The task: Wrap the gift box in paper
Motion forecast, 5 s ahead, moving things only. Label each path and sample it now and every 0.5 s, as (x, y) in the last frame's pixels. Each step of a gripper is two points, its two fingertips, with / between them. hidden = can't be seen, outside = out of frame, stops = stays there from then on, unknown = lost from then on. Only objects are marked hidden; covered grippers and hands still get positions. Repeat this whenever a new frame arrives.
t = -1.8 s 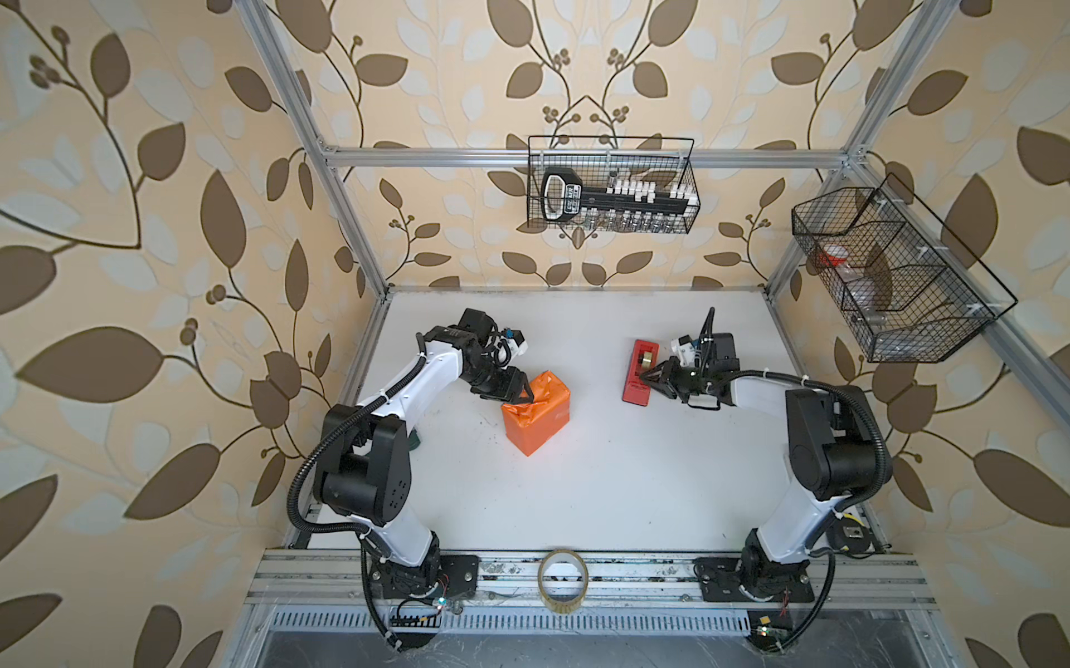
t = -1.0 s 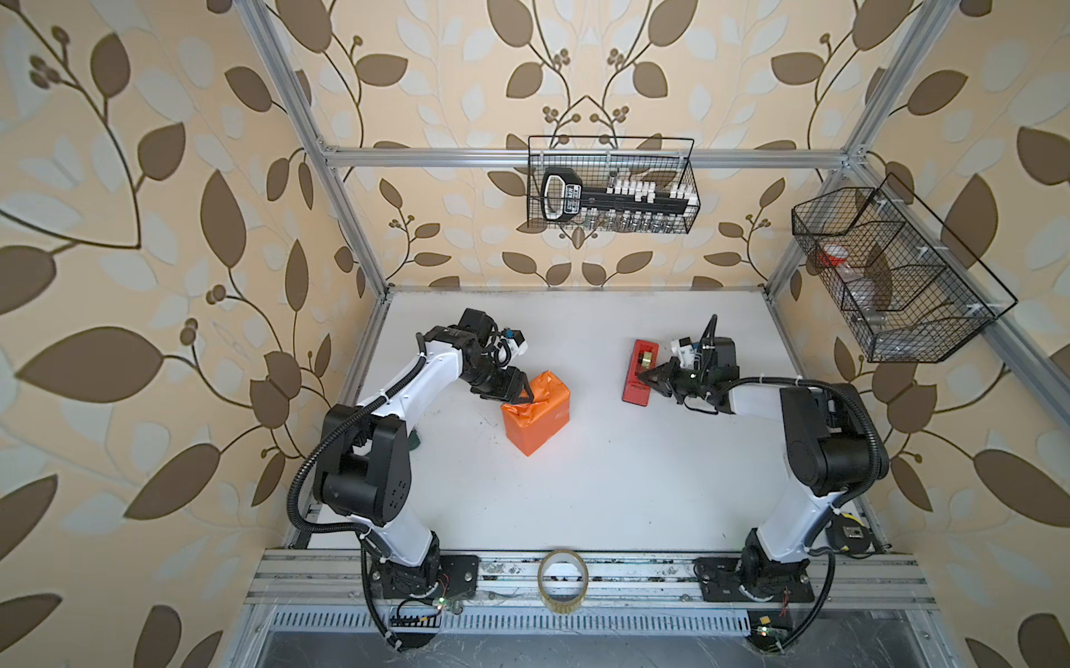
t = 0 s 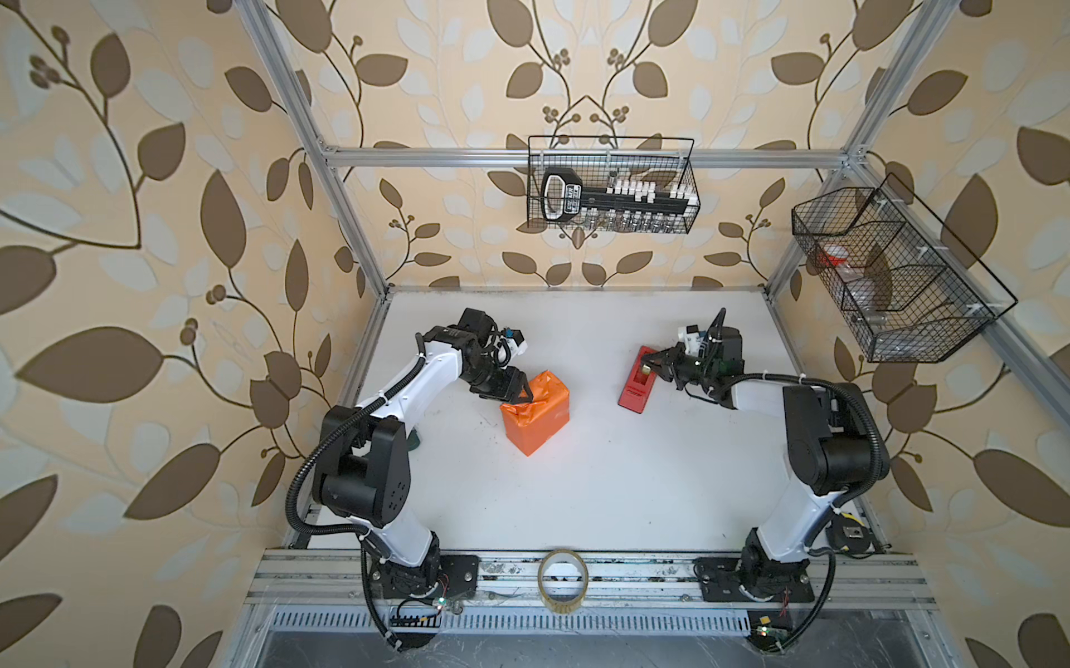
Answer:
right gripper: (642, 357)/(642, 361) (642, 339)/(642, 342) (642, 339)/(642, 342) (639, 346)/(639, 349) (633, 374)/(633, 378) (627, 402)/(627, 405) (638, 365)/(638, 369) (633, 371)/(633, 375) (618, 404)/(618, 409) (613, 423)/(613, 428) (622, 429)/(622, 433)

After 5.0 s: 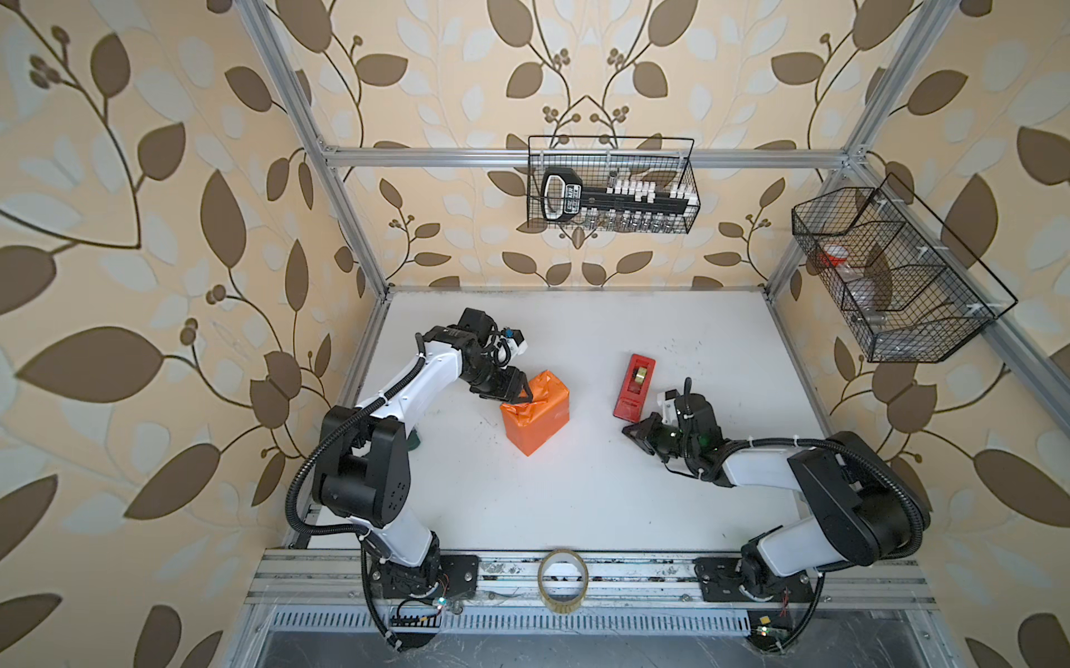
right gripper: (622, 429)/(622, 433) (610, 414)/(610, 419) (610, 434)/(610, 439) (560, 391)/(561, 395) (542, 399)/(543, 402) (532, 392)/(533, 396) (542, 402)/(545, 406) stops

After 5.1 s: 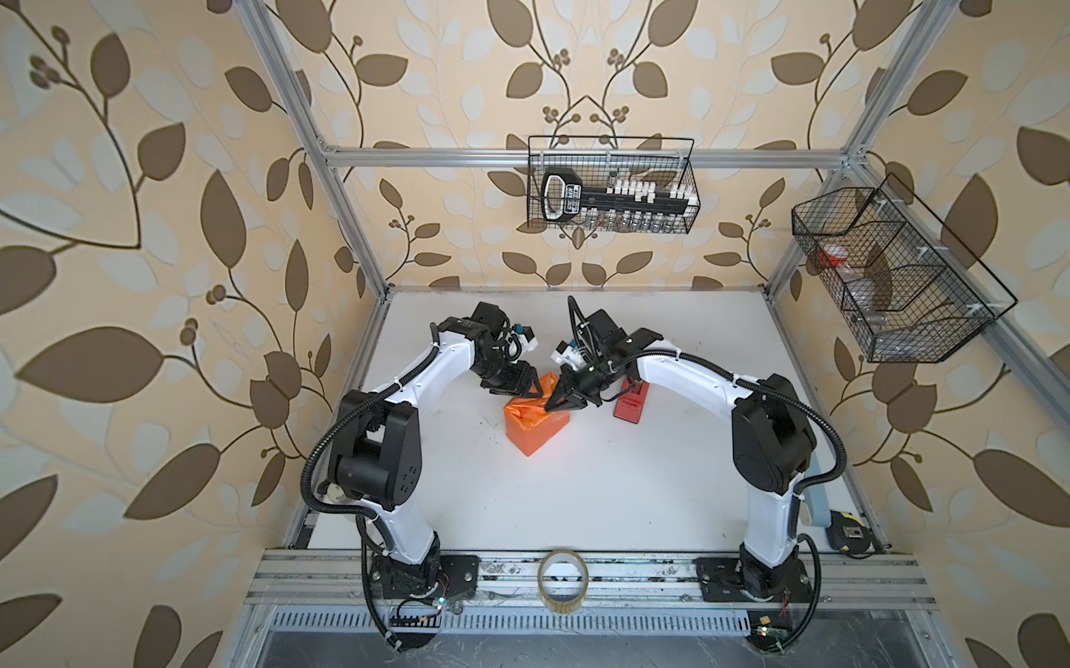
gift box in orange paper: (537, 414) (537, 414) (537, 414) (536, 414) (537, 414) (544, 420) (565, 451) (582, 483) (573, 467) (564, 452) (556, 437)
left gripper: (543, 396)/(538, 397) (543, 396)/(538, 397) (543, 396)/(538, 397) (543, 395)/(538, 397) (543, 395)/(538, 398) (550, 403)/(545, 406) (572, 429)/(565, 433) (568, 418)/(561, 423) (539, 402)/(533, 410) (511, 387)/(504, 398) (488, 376)/(482, 391)
right gripper: (543, 407)/(547, 411) (546, 412)/(549, 415) (548, 416)/(551, 419) (549, 420)/(552, 423) (552, 419)/(555, 422) (574, 415)/(575, 419) (612, 421)/(614, 426) (621, 425)/(624, 431) (606, 436)/(610, 446) (590, 447)/(596, 461) (584, 443)/(591, 461)

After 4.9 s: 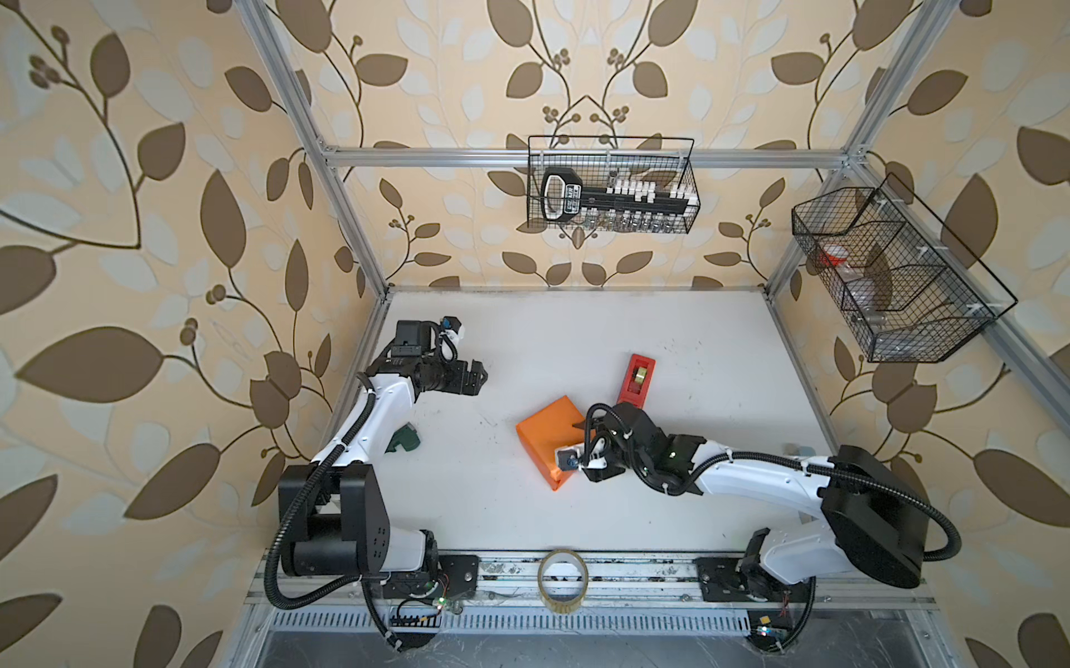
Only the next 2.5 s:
left gripper: (488, 374)/(481, 387) (488, 384)/(483, 404) (483, 367)/(480, 389) (478, 391)/(476, 414) stops
right gripper: (578, 456)/(585, 473) (609, 392)/(615, 414) (690, 389)/(694, 417) (701, 384)/(699, 414) stops

